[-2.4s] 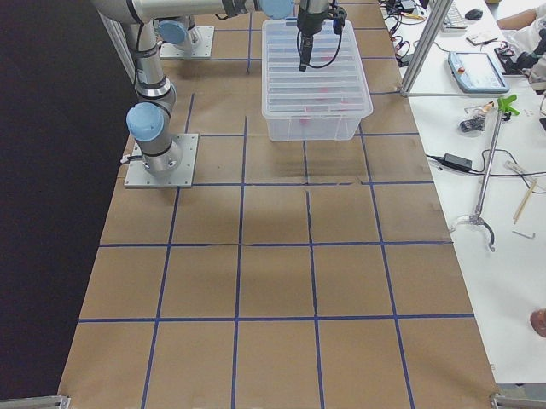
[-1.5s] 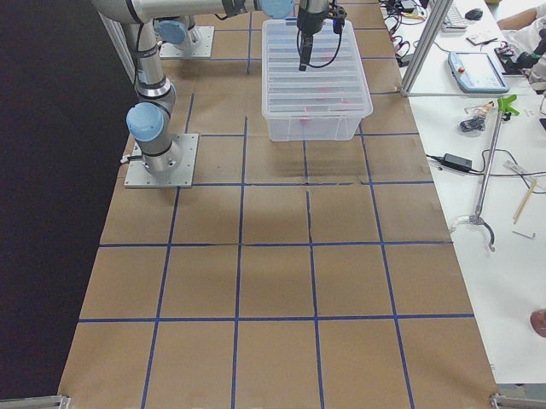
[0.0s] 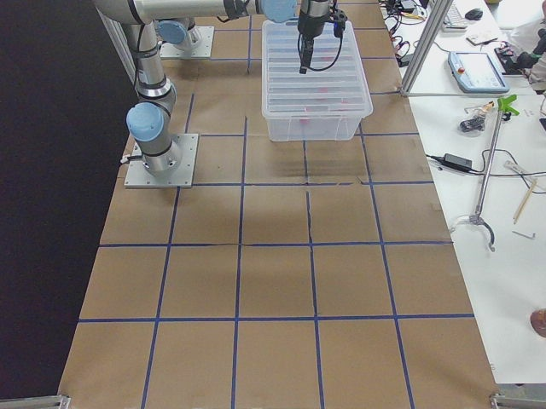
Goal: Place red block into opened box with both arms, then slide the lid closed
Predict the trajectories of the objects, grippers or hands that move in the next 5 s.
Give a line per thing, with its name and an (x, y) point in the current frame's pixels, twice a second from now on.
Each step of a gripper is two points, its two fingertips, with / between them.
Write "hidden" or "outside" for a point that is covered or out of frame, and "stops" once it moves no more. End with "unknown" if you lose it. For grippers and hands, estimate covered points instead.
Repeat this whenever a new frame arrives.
clear ribbed plastic lid: (314, 67) (314, 67) (314, 67) (314, 67) (314, 67) (316, 80) (317, 92) (318, 99) (318, 105) stops
robot's left gripper: outside outside outside outside outside outside outside outside outside outside (303, 1)/(286, 3)
robot's right gripper: (303, 55)/(303, 73) (314, 74)/(317, 93) (311, 104)/(314, 123) (302, 109)/(305, 129) (302, 114)/(305, 134) (303, 126)/(306, 145) (304, 144)/(308, 165) (302, 157)/(305, 178) (306, 159)/(308, 180) (309, 121)/(309, 141) (306, 63)/(302, 83)

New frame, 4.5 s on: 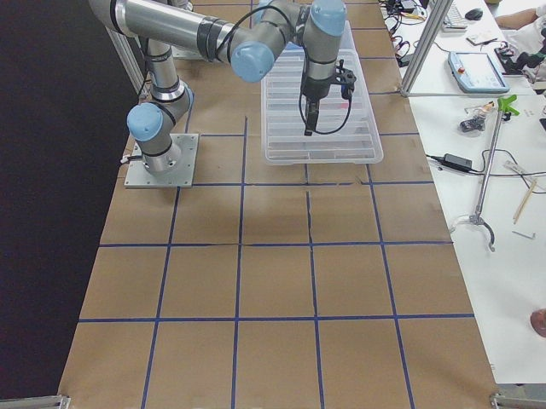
robot's left gripper: outside (303, 3)/(286, 5) (306, 20)/(290, 22) (306, 29)/(290, 30) (303, 32)/(292, 33) (303, 24)/(297, 24) (305, 4)/(298, 5) (306, 9)/(298, 10) (304, 39)/(297, 39) (302, 59)/(295, 59) (305, 60)/(294, 60)
robot's right gripper: (309, 115)/(308, 136) (305, 61)/(302, 80) (303, 52)/(299, 70) stops

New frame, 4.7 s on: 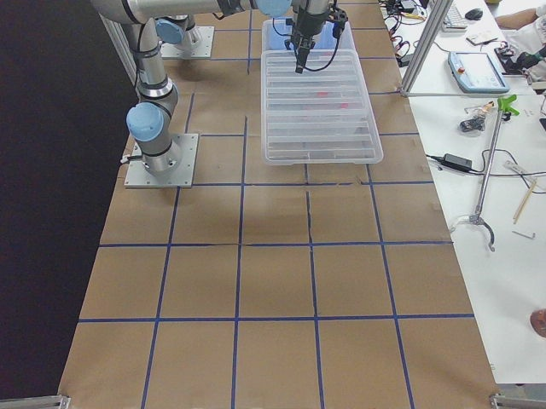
clear ribbed plastic lid: (318, 106) (318, 106) (318, 106) (318, 106) (318, 106) (318, 106) (317, 101) (316, 92) (315, 84) (314, 78) (314, 72)
robot's left gripper: (302, 61)/(295, 61) (307, 53)/(292, 54) (306, 14)/(286, 14) outside outside outside outside stops
robot's right gripper: (302, 54)/(298, 72) (303, 54)/(299, 72) (303, 55)/(299, 73) (305, 68)/(305, 87) (316, 125)/(320, 147) (311, 177)/(314, 201) (300, 178)/(301, 201) (296, 162)/(298, 184) (296, 148)/(297, 169) (295, 136)/(296, 156) (296, 125)/(298, 145)

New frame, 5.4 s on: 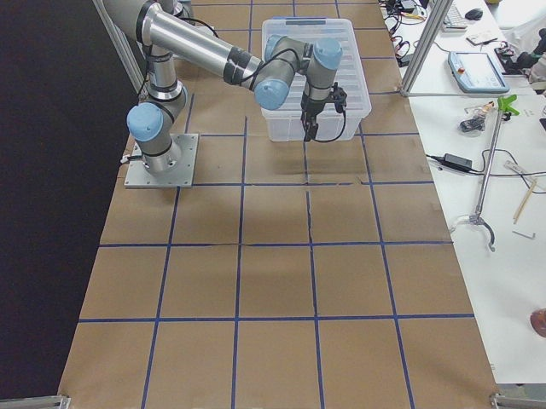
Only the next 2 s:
robot's right gripper: (304, 120)/(307, 139) (310, 86)/(312, 106) (304, 52)/(305, 70) stops

